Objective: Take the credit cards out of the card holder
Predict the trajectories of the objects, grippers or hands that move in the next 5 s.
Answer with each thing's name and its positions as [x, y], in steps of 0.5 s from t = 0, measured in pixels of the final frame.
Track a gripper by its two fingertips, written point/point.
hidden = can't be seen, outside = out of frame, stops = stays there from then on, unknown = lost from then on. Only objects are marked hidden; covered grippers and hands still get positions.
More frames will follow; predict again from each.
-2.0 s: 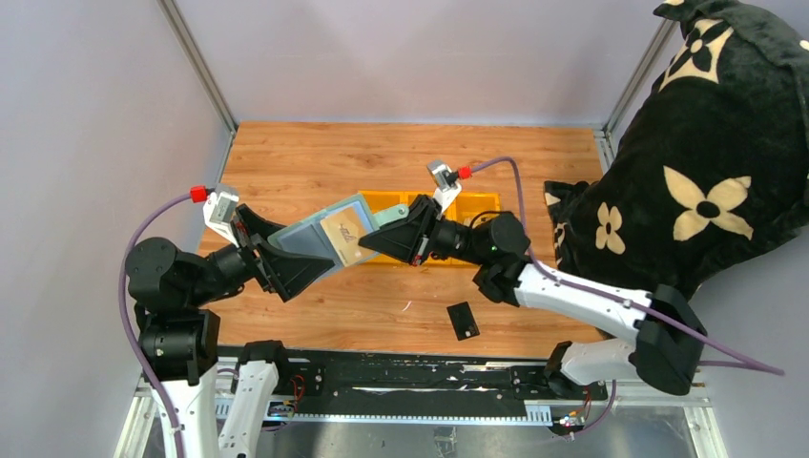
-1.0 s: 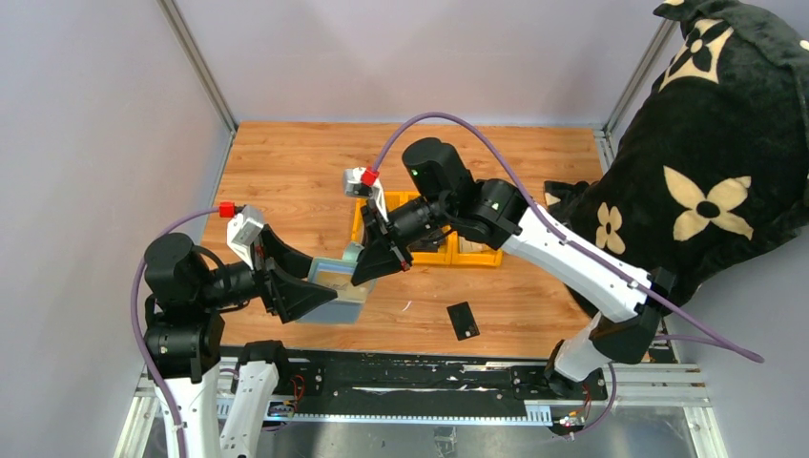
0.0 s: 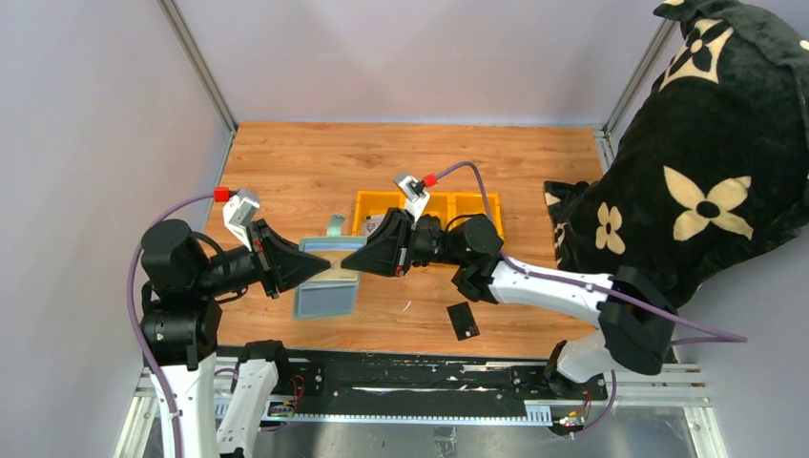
light blue card holder: [329, 276] [344, 282] [358, 288] [353, 284] [348, 279] [350, 276] [356, 280] [355, 281] [351, 269] [346, 250] [343, 244]
gold credit card: [332, 266] [344, 279] [354, 291] [344, 287] [335, 279] [338, 272] [341, 280] [339, 282] [338, 271] [336, 252] [335, 246]
robot's left gripper: [329, 261]/[329, 261] [327, 253]/[338, 277] [335, 279]/[338, 296] [338, 283]/[339, 286] [338, 273]/[338, 273] [337, 268]/[337, 268] [337, 266]/[340, 277] [342, 284]/[342, 285] [339, 269]/[339, 269] [337, 244]/[337, 245] [336, 245]/[336, 245]
robot's right gripper: [341, 263]/[340, 261] [341, 270]/[341, 270] [353, 280]/[353, 280] [339, 278]/[339, 278] [355, 290]/[350, 275] [357, 280]/[356, 279] [362, 279]/[362, 278] [357, 280]/[357, 280] [383, 248]/[386, 235] [368, 252]/[367, 239] [353, 256]/[351, 250]

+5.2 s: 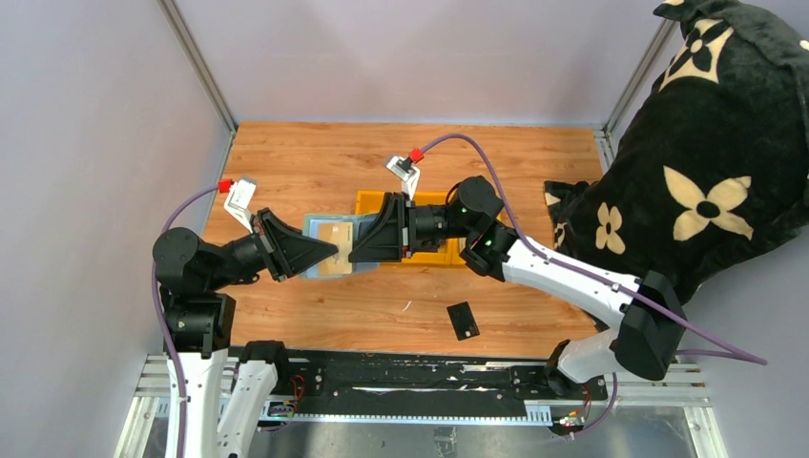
gold credit card: [335, 248] [336, 250] [346, 253] [349, 253] [409, 226] [468, 216] [478, 232] hidden hidden hidden hidden
robot's right gripper: [348, 257]/[346, 254] [345, 258]/[345, 258] [355, 264]/[354, 262] [352, 254]/[352, 254] [415, 218]/[415, 218] [473, 221]/[473, 221] [476, 221]/[476, 221] [474, 226]/[477, 226] [475, 209]/[484, 209] [390, 245]/[394, 231] [384, 263]/[378, 253]

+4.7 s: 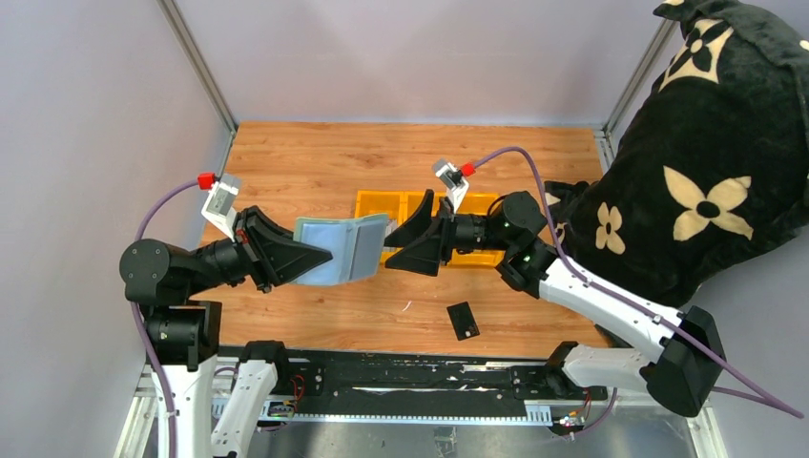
light blue card holder: [340, 249] [332, 249] [323, 250] [315, 250] [306, 250] [298, 250] [290, 250] [288, 251] [292, 253] [297, 254] [301, 256]
robot's left gripper: [331, 252]/[331, 253] [329, 256]/[329, 257] [328, 256]/[329, 257] [329, 255]/[329, 257] [329, 256]/[329, 257] [328, 259]/[328, 260] [307, 239]/[332, 275] [281, 238]/[312, 261] [299, 254]/[306, 261] [324, 269]/[325, 271] [320, 269]/[321, 271]
robot's right gripper: [385, 260]/[382, 242] [386, 264]/[382, 259] [385, 269]/[384, 267] [380, 275]/[375, 264] [371, 280]/[367, 270] [357, 278]/[357, 274] [318, 258]/[322, 254] [311, 256]/[315, 251] [340, 266]/[343, 262] [356, 275]/[356, 271] [368, 283]/[366, 280]

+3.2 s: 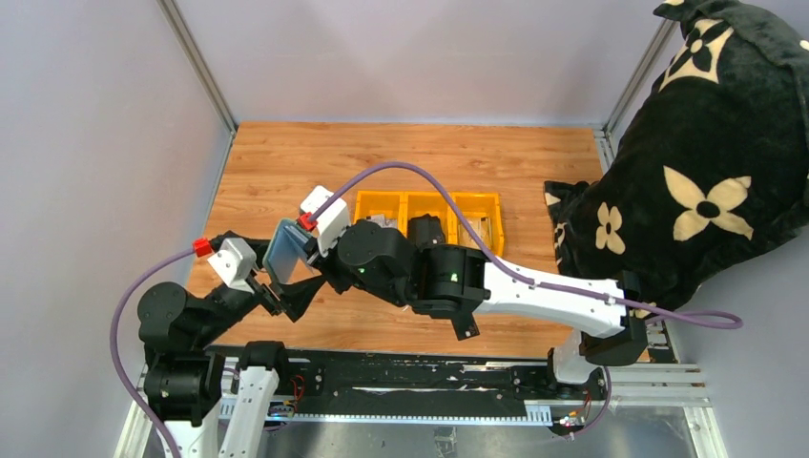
light blue card holder: [286, 251] [290, 252] [295, 254] [299, 255] [303, 257] [308, 258] [312, 260] [317, 261] [321, 263] [326, 264] [330, 266]
robot's left gripper: [296, 241]/[326, 273] [279, 238]/[304, 255] [319, 264]/[321, 268] [321, 270]/[322, 272] [320, 269]/[321, 270] [317, 260]/[318, 262] stops
robot's right gripper: [309, 256]/[313, 251] [323, 258]/[327, 254] [347, 272]/[348, 268] [363, 280]/[361, 277] [369, 286]/[367, 282] [377, 293]/[374, 286] [376, 275]/[376, 274] [376, 274]/[376, 271] [373, 267]/[373, 262] [369, 269]/[369, 265] [371, 278]/[371, 273]

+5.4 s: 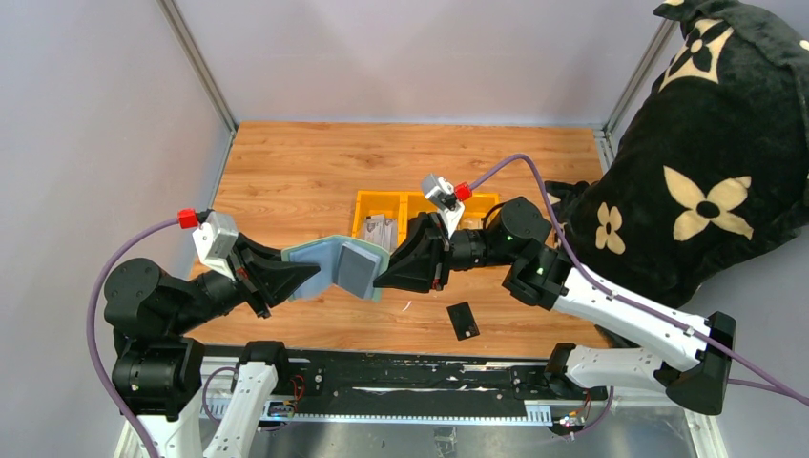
light blue card holder: [334, 267] [331, 266] [327, 265] [324, 265] [321, 264] [318, 263] [315, 262] [316, 264] [321, 267] [326, 271] [331, 274]
robot's left gripper: [317, 262]/[318, 263] [317, 262]/[318, 263] [317, 262]/[318, 263] [317, 262]/[318, 264] [317, 263]/[319, 265] [313, 262]/[328, 292] [311, 265]/[325, 288] [300, 256]/[311, 268] [310, 266]/[322, 290] [321, 286]/[322, 290] [318, 268]/[319, 270]
robot's right gripper: [372, 281]/[371, 275] [372, 277]/[372, 271] [371, 277]/[371, 264] [354, 277]/[360, 256] [333, 265]/[334, 263] [334, 255]/[336, 253] [329, 257]/[331, 255] [341, 262]/[342, 260] [339, 284]/[340, 281] [340, 287]/[341, 284] [372, 269]/[384, 237]

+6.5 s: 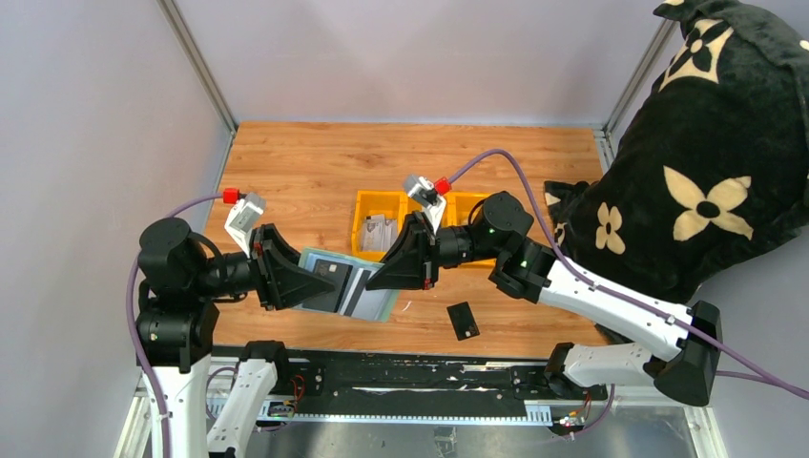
light blue card holder: [345, 285] [345, 284] [340, 271] [336, 263] [337, 264] [337, 268] [337, 271] [337, 271] [335, 265] stops
black credit card: [326, 285] [327, 286] [325, 275] [324, 267] [325, 268] [328, 272] [334, 276] [354, 268] [406, 230] [425, 226] [439, 223]
robot's left gripper: [334, 276]/[334, 285] [333, 281]/[334, 282] [330, 260]/[330, 262] [330, 261]/[331, 262] [332, 258]/[333, 260] [334, 262]/[334, 265] stops
robot's right gripper: [365, 284]/[364, 283] [366, 285]/[364, 278] [386, 246]/[386, 234] [345, 280]/[343, 271] [336, 280]/[335, 275] [337, 280]/[335, 278] [341, 278]/[341, 277] [352, 276]/[352, 276] [419, 221]/[419, 221] [435, 222]/[435, 222] [429, 224]/[429, 224]

